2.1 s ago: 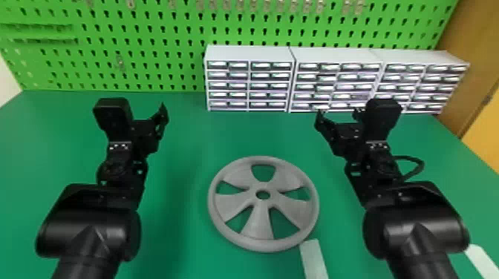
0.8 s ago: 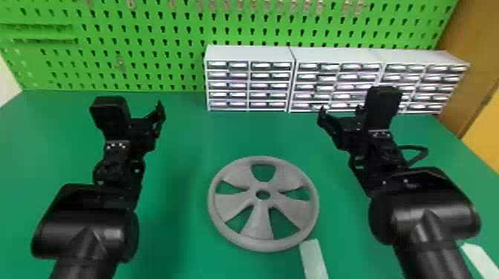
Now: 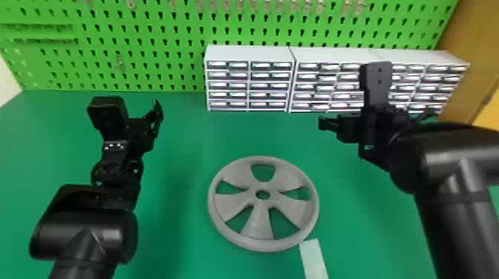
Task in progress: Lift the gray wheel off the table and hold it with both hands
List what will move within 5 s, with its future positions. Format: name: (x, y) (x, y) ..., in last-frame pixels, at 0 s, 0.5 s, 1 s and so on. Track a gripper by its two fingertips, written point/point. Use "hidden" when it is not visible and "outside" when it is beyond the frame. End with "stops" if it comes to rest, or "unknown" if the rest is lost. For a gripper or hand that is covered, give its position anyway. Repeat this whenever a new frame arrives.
robot's left gripper: (126, 100)/(157, 100) (125, 100)/(156, 99) (125, 98)/(157, 97) (125, 96)/(156, 95) (125, 92)/(156, 92) stops
robot's right gripper: (322, 118)/(354, 116) (314, 133)/(343, 129) (305, 151)/(333, 147) (300, 173)/(327, 168) (303, 174)/(330, 168) (301, 178)/(327, 172) (298, 185)/(322, 181) (298, 187)/(320, 183) (303, 190)/(316, 188) (307, 189)/(311, 188) (308, 188)/(312, 187)

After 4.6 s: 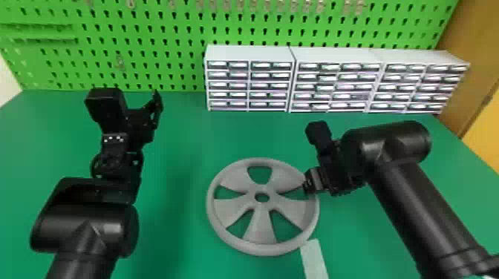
gray five-spoke wheel: (263, 205) (262, 190) (261, 176) (256, 151) (252, 127) (249, 109) (247, 91) (245, 79) (245, 77) (241, 75) (235, 70)
robot's left gripper: (124, 90)/(156, 89) (123, 89)/(155, 89) (123, 88)/(155, 88) (122, 86)/(154, 86) (121, 85)/(153, 85) (120, 85)/(153, 84) (121, 84)/(154, 83) (124, 88)/(157, 87) (129, 93)/(163, 89) (146, 98)/(179, 94) (155, 109)/(186, 104)
robot's right gripper: (307, 188)/(311, 188) (308, 186)/(312, 186) (306, 162)/(310, 162) (301, 135)/(305, 134) (300, 114)/(304, 113) (303, 94)/(307, 94) (303, 79)/(308, 79) (301, 70)/(306, 69) (302, 70)/(307, 69) (300, 68)/(305, 67) (295, 62)/(300, 62)

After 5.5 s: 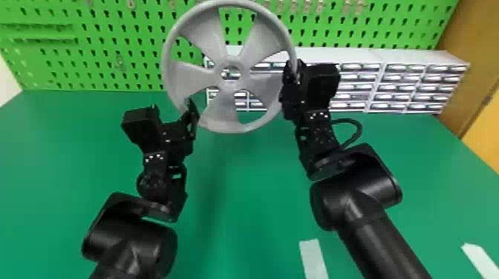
robot's left gripper: (160, 103)/(190, 98) (160, 105)/(189, 99) (162, 103)/(190, 97) (164, 101)/(188, 96) (171, 101)/(182, 98) (174, 98)/(183, 96) (173, 97)/(180, 95) (172, 96)/(179, 94) (169, 95)/(176, 93) stops

